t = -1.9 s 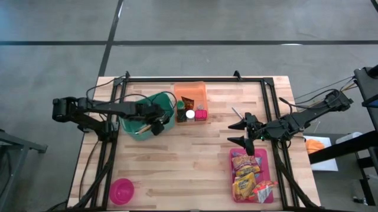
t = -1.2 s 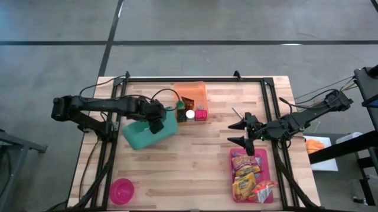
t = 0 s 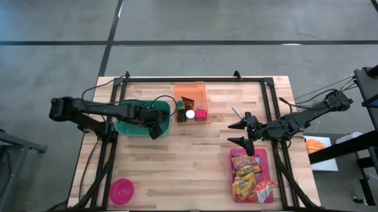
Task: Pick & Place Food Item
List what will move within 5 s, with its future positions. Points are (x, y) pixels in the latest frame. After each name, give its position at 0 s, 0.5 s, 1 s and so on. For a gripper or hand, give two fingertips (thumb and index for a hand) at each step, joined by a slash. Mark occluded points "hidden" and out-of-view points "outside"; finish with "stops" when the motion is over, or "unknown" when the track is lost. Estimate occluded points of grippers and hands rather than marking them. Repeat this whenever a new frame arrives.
metal spoon: (245, 121) (245, 121) (245, 121) (245, 121) (245, 121) (245, 121) (245, 121) (243, 124) (239, 127) (223, 124) (210, 122)
robot's left gripper: (153, 119)/(157, 126) (153, 118)/(157, 125) (162, 113)/(166, 120) (162, 107)/(167, 113) (162, 105)/(167, 111) (162, 104)/(167, 110) (161, 104)/(166, 110) (161, 104)/(166, 110) (162, 105)/(168, 112) (181, 112)/(184, 117) (189, 119)/(193, 122)
robot's right gripper: (227, 139)/(228, 128) (227, 139)/(228, 128) (226, 133)/(228, 122) (230, 114)/(236, 107) (240, 115)/(249, 110) (244, 125)/(252, 119) (241, 126)/(246, 121) (242, 125)/(242, 125) (238, 128)/(238, 128) (228, 125)/(228, 125) (215, 123)/(215, 123)

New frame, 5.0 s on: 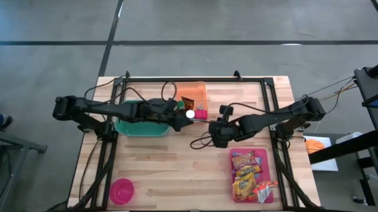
metal spoon: (210, 122) (204, 126) (200, 128) (198, 130) (197, 133) (196, 132) (196, 132) (196, 132) stops
robot's left gripper: (189, 119)/(193, 122) (190, 127)/(192, 131) (187, 131)/(189, 135) (188, 133)/(189, 134) (188, 134)/(188, 136) (188, 134)/(189, 135) stops
robot's right gripper: (215, 123)/(215, 123) (206, 125)/(206, 125) (203, 128)/(203, 128) (203, 130)/(203, 130) (202, 132)/(202, 132) (201, 132)/(201, 132) (201, 131)/(201, 131) (200, 129)/(200, 129) (199, 129)/(199, 129) (200, 129)/(199, 129) (199, 133)/(199, 127)

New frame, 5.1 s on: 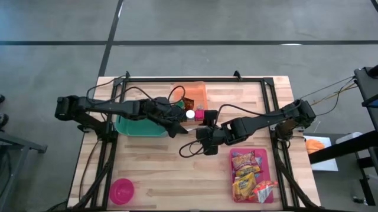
metal spoon: (196, 129) (186, 119) (161, 107) (152, 110) (149, 116) (151, 119) (152, 121) (152, 122) stops
robot's left gripper: (187, 133)/(187, 133) (177, 125)/(177, 125) (150, 114)/(150, 114) (140, 117)/(140, 117) (142, 124)/(142, 124) (142, 127)/(142, 127) (141, 128)/(142, 129) (142, 128)/(143, 129) (141, 127)/(143, 129) (139, 128)/(146, 134) (148, 117)/(154, 124)
robot's right gripper: (199, 134)/(199, 126) (196, 134)/(198, 122) (201, 133)/(204, 121) (206, 135)/(209, 124) (207, 136)/(209, 124) (207, 136)/(210, 125) (209, 137)/(211, 126) (209, 139)/(211, 128) (209, 139)/(211, 128) (209, 139)/(211, 128) (213, 135)/(216, 124)

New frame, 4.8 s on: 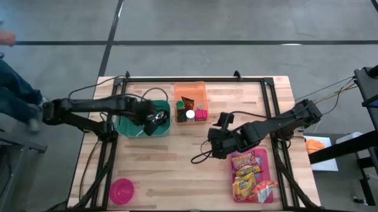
human hand: (15, 37)/(13, 45) (21, 57)/(18, 64) (24, 69)/(20, 75) outside outside outside outside outside outside outside outside
robot's left gripper: (144, 123)/(151, 129) (152, 110)/(156, 119) (153, 106)/(158, 115) (159, 109)/(163, 118) (155, 115)/(157, 124) (155, 118)/(156, 127) stops
robot's right gripper: (210, 138)/(212, 126) (216, 132)/(219, 121) (226, 129)/(229, 118) (225, 130)/(228, 119) (233, 134)/(233, 123) (237, 137)/(236, 127) stops

